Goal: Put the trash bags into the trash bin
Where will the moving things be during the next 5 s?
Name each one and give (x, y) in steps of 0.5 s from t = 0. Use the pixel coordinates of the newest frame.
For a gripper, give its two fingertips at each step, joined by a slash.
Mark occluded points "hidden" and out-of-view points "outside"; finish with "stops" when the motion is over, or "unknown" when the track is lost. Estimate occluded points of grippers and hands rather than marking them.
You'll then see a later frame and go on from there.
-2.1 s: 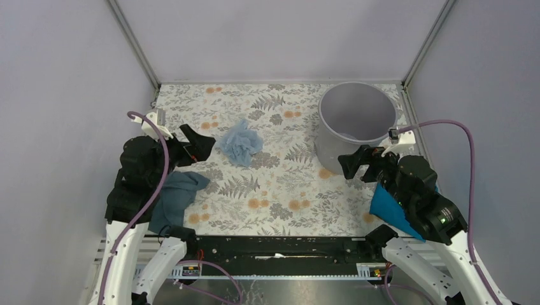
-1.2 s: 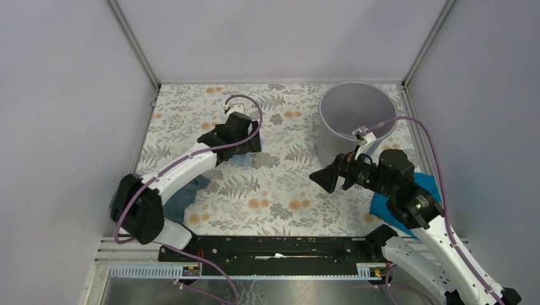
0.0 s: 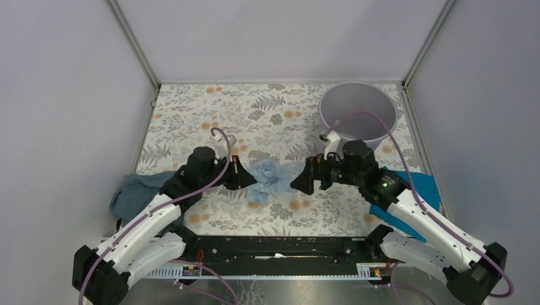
light blue plastic trash bag: (272, 179) (271, 179) (272, 172) (259, 154) (246, 139) (263, 146) (267, 148) (261, 148) (268, 150) (282, 150) (292, 162)
grey trash bin: (355, 126) (355, 126) (355, 126) (355, 126) (358, 126) (369, 121) stops
robot's left gripper: (256, 179)/(256, 179) (261, 180)/(261, 180) (260, 178)/(260, 178) (244, 162)/(244, 162) (226, 153)/(226, 153) (241, 160)/(241, 160) (238, 163)/(238, 163) (232, 166)/(232, 166) (240, 167)/(240, 167) (239, 184)/(253, 179) (260, 186)/(267, 178)
robot's right gripper: (291, 184)/(306, 175) (282, 186)/(299, 177) (288, 178)/(297, 171) (282, 178)/(299, 168) (290, 160)/(313, 151) (315, 148)/(340, 143) (306, 141)/(331, 139) (301, 133)/(319, 124) (291, 134)/(293, 132) (294, 143)/(294, 143) (293, 146)/(293, 146)

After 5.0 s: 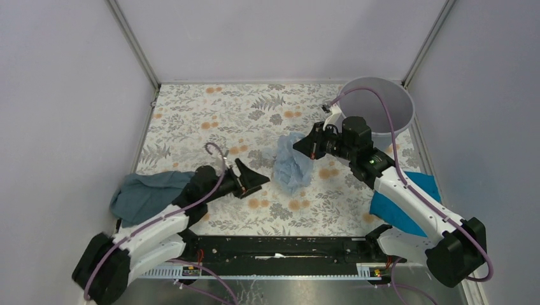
light blue plastic trash bag: (293, 163) (293, 161) (295, 159) (292, 158) (280, 164) (268, 168) (263, 163) (250, 104) (248, 118) (244, 132) (236, 115)
robot's left gripper: (262, 186)/(269, 178) (278, 197)/(287, 192) (289, 187)/(293, 184) (284, 173)/(284, 173) (266, 180)/(266, 180) (259, 186)/(259, 186) (257, 188)/(257, 188) (225, 98)/(225, 98) (221, 122)/(221, 122) (201, 73)/(201, 73) (230, 129)/(230, 129)
robot's right gripper: (294, 146)/(294, 146) (294, 145)/(294, 145) (295, 148)/(295, 148) (297, 153)/(301, 152) (291, 157)/(310, 150) (276, 148)/(293, 138) (255, 140)/(266, 130) (275, 72)/(275, 72) (276, 112)/(276, 112) (277, 77)/(277, 77) (268, 135)/(268, 135)

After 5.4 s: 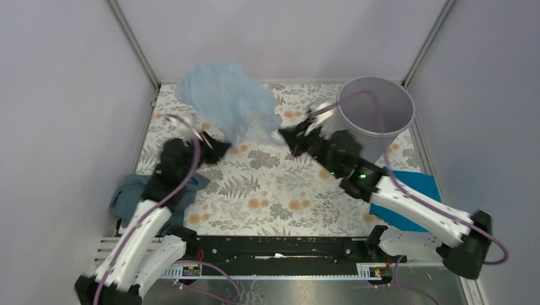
light blue plastic trash bag: (229, 101) (252, 142) (256, 136) (238, 95) (250, 132) (229, 96) (253, 107) (254, 130) (250, 130) (251, 162) (251, 194)
robot's left gripper: (230, 142)/(230, 142) (217, 96)/(217, 96) (233, 169)/(233, 169) (221, 123)/(221, 123) (229, 95)/(229, 95) (239, 166)/(239, 166) (216, 81)/(216, 81) (237, 181)/(237, 181) (214, 125)/(214, 125) (234, 137)/(234, 137) (248, 148)/(248, 148)
robot's right gripper: (279, 129)/(279, 129) (277, 101)/(277, 101) (283, 168)/(283, 168) (294, 116)/(294, 116) (272, 112)/(272, 112) (279, 163)/(279, 163) (288, 87)/(288, 87) (288, 176)/(288, 176) (293, 127)/(293, 127) (275, 140)/(275, 140) (254, 150)/(254, 150)

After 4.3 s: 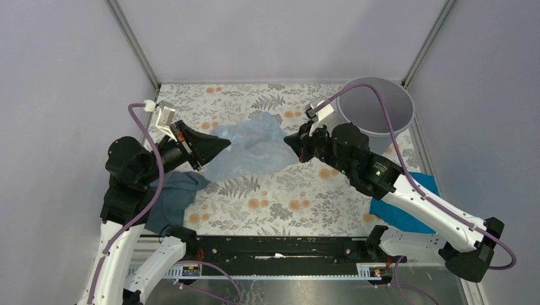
light blue plastic trash bag: (251, 149) (251, 187) (256, 183) (258, 177) (259, 176) (259, 174) (258, 163) (257, 169) (263, 166) (251, 162) (245, 165)
robot's left gripper: (231, 139)/(231, 139) (246, 144)/(246, 144) (249, 148)/(249, 148) (250, 149)/(250, 149) (250, 149)/(250, 149) (234, 137)/(247, 141) (233, 139)/(246, 148) (258, 142)/(261, 151) (262, 144)/(262, 144) (248, 143)/(248, 143) (244, 150)/(244, 150)
robot's right gripper: (285, 138)/(285, 138) (258, 144)/(258, 144) (261, 147)/(261, 147) (251, 155)/(259, 146) (249, 157)/(258, 147) (262, 145)/(262, 145) (258, 134)/(258, 134) (243, 131)/(243, 131) (241, 130)/(242, 130) (269, 143)/(289, 137) (321, 124)/(350, 116)

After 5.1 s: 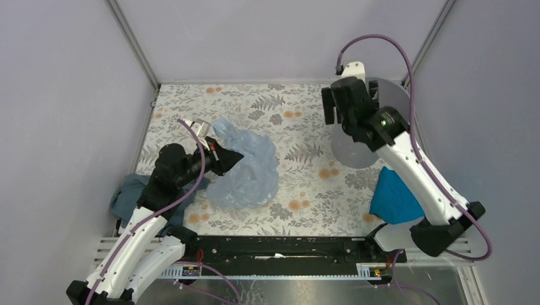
light blue plastic trash bag: (244, 167) (244, 169) (238, 172) (234, 161) (232, 156) (240, 157) (237, 170) (236, 170) (259, 137) (287, 117) (299, 131)
grey trash bin: (372, 120) (372, 120) (332, 135) (309, 146) (300, 150) stops
robot's left gripper: (243, 154)/(243, 154) (239, 155)/(239, 155) (236, 159)/(236, 159) (226, 148)/(226, 148) (224, 144)/(224, 144) (239, 137)/(239, 137) (246, 132)/(246, 132) (247, 119)/(246, 133) (201, 108)/(216, 128) (207, 123)/(221, 126) (266, 141)/(276, 146)
robot's right gripper: (335, 111)/(364, 106) (334, 124)/(351, 119) (307, 145)/(308, 144) (283, 164)/(285, 162) (270, 153)/(291, 136) (268, 137)/(276, 102) (236, 145)/(239, 116) (233, 139)/(233, 137) (253, 109)/(253, 109) (295, 94)/(295, 94) (298, 106)/(298, 106)

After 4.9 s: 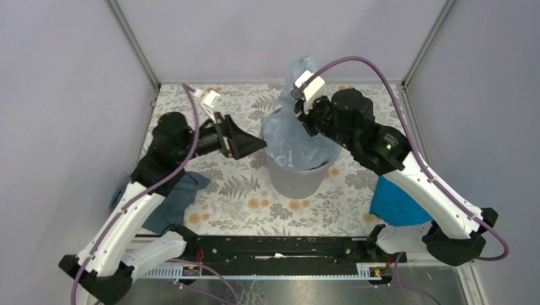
light blue plastic trash bag: (299, 131) (301, 137) (296, 143) (296, 144) (296, 144) (297, 144) (297, 143) (282, 151) (275, 145) stops
grey trash bin: (300, 150) (300, 150) (300, 150) (300, 150) (300, 150) (300, 150) (300, 150) (284, 160) (278, 151) stops
robot's left gripper: (256, 138)/(267, 142) (282, 139)/(292, 144) (248, 97)/(267, 100) (262, 110)/(280, 110) (273, 114)/(273, 114) (266, 110)/(266, 110) (265, 117)/(265, 117) (257, 120)/(257, 120) (249, 125)/(249, 125) stops
robot's right gripper: (296, 109)/(296, 109) (289, 127)/(289, 127) (283, 149)/(283, 149) (281, 153)/(281, 153) (280, 152)/(287, 133) (302, 133)/(325, 122) (327, 126)/(348, 126) (311, 130)/(312, 129) (301, 109)/(317, 105) (262, 145)/(279, 137) (250, 144)/(259, 140)

